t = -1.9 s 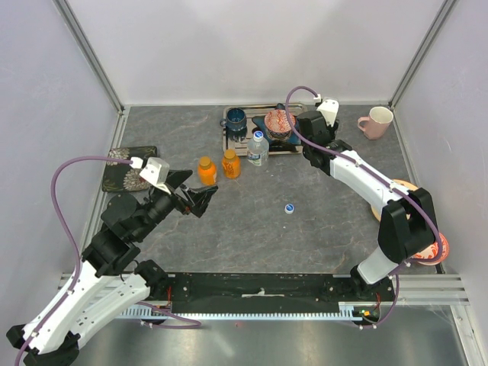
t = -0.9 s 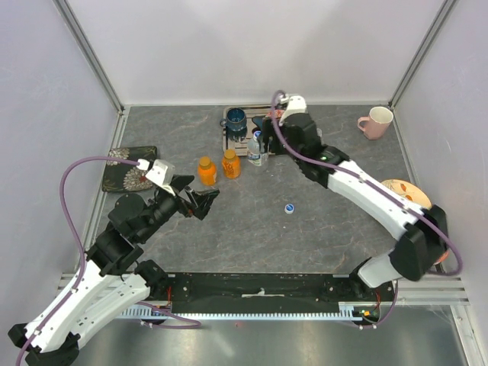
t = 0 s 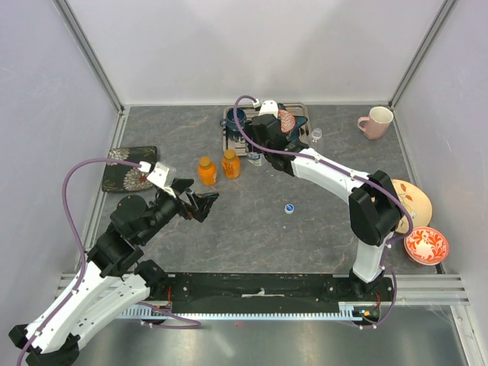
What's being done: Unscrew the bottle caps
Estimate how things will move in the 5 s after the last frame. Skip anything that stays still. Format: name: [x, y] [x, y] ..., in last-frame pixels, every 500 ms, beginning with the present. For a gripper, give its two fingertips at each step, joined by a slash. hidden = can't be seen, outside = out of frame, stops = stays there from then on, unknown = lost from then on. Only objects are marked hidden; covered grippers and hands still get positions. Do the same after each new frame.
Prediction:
clear labelled water bottle: [258, 150] [257, 152] [256, 171] [258, 192] [249, 194] [246, 194] [250, 189] [256, 180] [259, 173] stops
blue and white bottle cap: hidden hidden [277, 148] [280, 163] [270, 163] [265, 162] [267, 162] [269, 159] [268, 153] [266, 152] hidden
robot's left gripper: [195, 180]/[218, 192] [195, 180]/[218, 191] [202, 156]/[227, 169] [247, 159]/[248, 184] [256, 175]/[254, 199] [263, 183]/[262, 207] [262, 185]/[263, 202] [266, 176]/[276, 196] [253, 163]/[269, 178] stops
robot's right gripper: [252, 140]/[268, 137] [257, 136]/[265, 136] [268, 142]/[274, 140] [274, 171]/[279, 167] [261, 167]/[264, 162] [255, 166]/[258, 162] [254, 167]/[262, 158] [267, 139]/[283, 134] [265, 140]/[280, 139] [262, 142]/[273, 141] [263, 145]/[269, 144]

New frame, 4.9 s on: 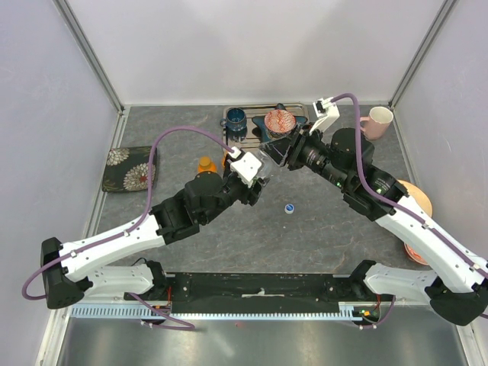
clear labelled water bottle: [258, 172] [257, 178] [250, 196] [246, 205] [245, 198] [248, 171] [249, 158] [248, 157] [248, 158] [250, 169] [250, 190]
blue and white bottle cap: hidden hidden [269, 169] [269, 181] [268, 176] [262, 148] [256, 138] hidden hidden hidden [269, 167]
robot's left gripper: [252, 163]/[269, 178] [254, 171]/[268, 189] [267, 190]/[266, 209] [265, 210]/[252, 227] [265, 198]/[258, 216] [253, 162]/[265, 179] [240, 156]/[258, 169] [239, 155]/[257, 168] [239, 156]/[257, 169] [243, 162]/[259, 177] [270, 189]/[266, 210]
robot's right gripper: [263, 144]/[269, 144] [262, 153]/[267, 152] [262, 164]/[265, 159] [262, 192]/[262, 182] [266, 171]/[274, 151] [281, 121]/[299, 115] [257, 133]/[274, 132] [250, 135]/[264, 135] [250, 137]/[259, 136] [254, 143]/[259, 142] [267, 168]/[269, 162]

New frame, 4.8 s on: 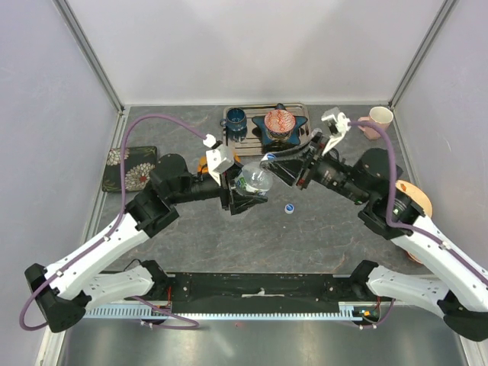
clear labelled water bottle: [252, 183] [248, 204] [246, 210] [251, 199] [260, 179] [258, 169] [258, 167] [258, 169] [258, 186] [254, 205] [251, 209]
blue and white bottle cap: [269, 159] [269, 184] [268, 195] [276, 174] [277, 158] [268, 149] hidden hidden [278, 172] [277, 185] [274, 195]
robot's left gripper: [262, 178]/[267, 198] [269, 207]/[254, 225] [266, 216]/[249, 232] [272, 197]/[264, 216] [263, 169]/[275, 188] [250, 160]/[267, 175] [250, 159]/[266, 175] [251, 161]/[267, 177] [269, 176]/[275, 197] [276, 210]/[260, 226] [272, 214]/[255, 228]
robot's right gripper: [265, 158]/[269, 155] [262, 189]/[261, 180] [264, 202]/[262, 189] [267, 175]/[276, 146] [268, 132]/[288, 126] [264, 136]/[280, 133] [261, 141]/[272, 139] [266, 142]/[268, 142] [269, 157]/[272, 153] [267, 191]/[266, 182] [267, 202]/[264, 193]

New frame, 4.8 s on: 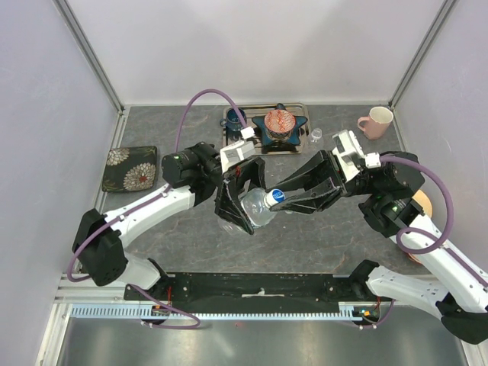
clear labelled water bottle: [251, 210] [250, 207] [233, 197] [215, 187] [204, 182] [204, 185] [205, 186] [210, 187] [233, 191] [239, 192] [242, 191]
blue and white bottle cap: [275, 197] [272, 191] hidden hidden hidden hidden hidden [272, 210] stops
robot's left gripper: [273, 215]/[255, 229] [271, 209]/[254, 225] [273, 196]/[263, 212] [236, 180]/[241, 199] [213, 176]/[225, 190] [213, 178]/[224, 191] [213, 180]/[225, 194] [215, 181]/[227, 194] [244, 189]/[251, 204] [250, 188]/[256, 203] [250, 187]/[257, 203]
robot's right gripper: [267, 203]/[264, 193] [266, 195]/[264, 186] [278, 177]/[278, 168] [279, 182]/[285, 180] [273, 210]/[278, 209] [275, 213]/[280, 211] [267, 208]/[278, 206] [265, 187]/[283, 184] [256, 154]/[271, 147] [247, 171]/[257, 163] [247, 171]/[251, 168]

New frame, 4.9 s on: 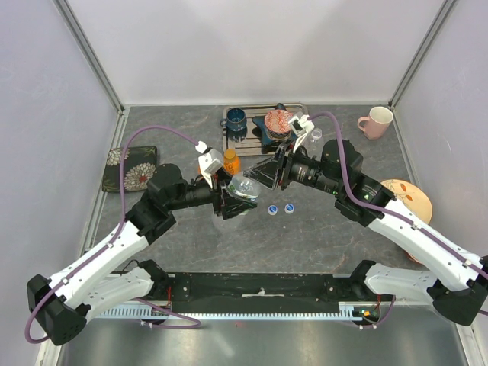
clear labelled water bottle: [240, 192] [255, 180] [277, 166] hidden hidden hidden [283, 152] stops
robot's left gripper: [251, 188]/[257, 203] [223, 173]/[240, 192] [198, 181]/[216, 204] [201, 186]/[220, 207] [204, 186]/[222, 207] [205, 187]/[223, 208] [205, 187]/[223, 208] [206, 188]/[223, 209] [206, 189]/[223, 210] [185, 182]/[209, 194] [175, 187]/[200, 196]
robot's right gripper: [247, 171]/[251, 168] [262, 154]/[269, 151] [280, 144]/[288, 143] [286, 138]/[293, 138] [284, 133]/[291, 133] [284, 134]/[292, 134] [281, 136]/[296, 137] [281, 134]/[295, 135] [278, 135]/[296, 135] [235, 116]/[254, 112] [222, 156]/[240, 150]

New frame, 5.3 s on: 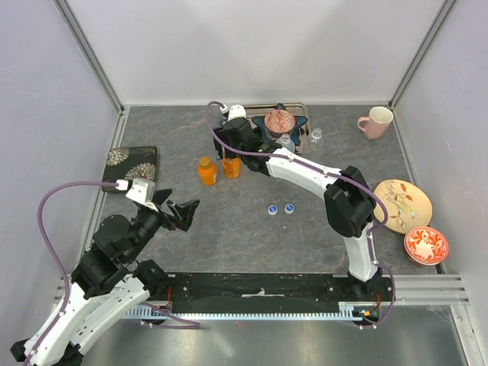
orange juice bottle: [231, 164] [231, 164] [235, 164] [251, 162] [255, 185] [249, 189] [243, 187] [243, 188] [246, 184] [251, 177] [249, 176]
robot's left gripper: [173, 189]/[198, 198] [173, 190]/[198, 199] [173, 190]/[198, 200] [185, 160]/[212, 170] [249, 162]/[252, 188] [255, 175]/[252, 202] [255, 179]/[252, 203] [255, 184]/[254, 201] [253, 177]/[258, 194] [255, 170]/[268, 188] [247, 164]/[262, 180]
robot's right gripper: [220, 148]/[238, 143] [224, 156]/[239, 152] [231, 158]/[241, 156] [259, 143]/[269, 140] [262, 176]/[269, 170] [252, 176]/[257, 170] [246, 175]/[251, 169] [245, 176]/[250, 170] [248, 159]/[262, 148] [251, 149]/[268, 146] [251, 151]/[268, 149]

